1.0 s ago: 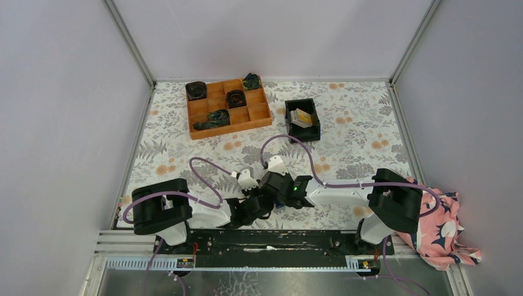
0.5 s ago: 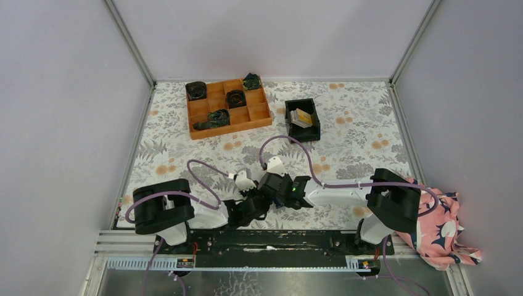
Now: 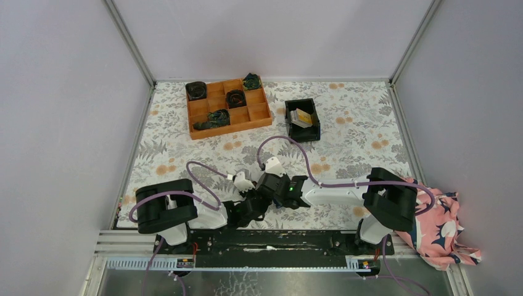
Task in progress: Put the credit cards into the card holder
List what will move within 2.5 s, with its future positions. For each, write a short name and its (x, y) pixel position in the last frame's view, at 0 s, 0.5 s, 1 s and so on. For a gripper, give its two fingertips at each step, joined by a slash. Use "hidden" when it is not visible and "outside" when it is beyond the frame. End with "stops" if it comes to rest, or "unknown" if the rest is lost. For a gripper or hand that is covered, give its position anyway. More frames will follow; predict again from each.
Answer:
robot's left gripper: (272, 192)/(272, 191) (272, 191)/(272, 191) (273, 189)/(273, 189) (262, 190)/(267, 188) (251, 178)/(263, 176) (219, 161)/(240, 153)
robot's right gripper: (283, 190)/(283, 190) (284, 189)/(284, 189) (283, 186)/(283, 186) (276, 186)/(282, 182) (290, 153)/(302, 150) (334, 145)/(358, 149)

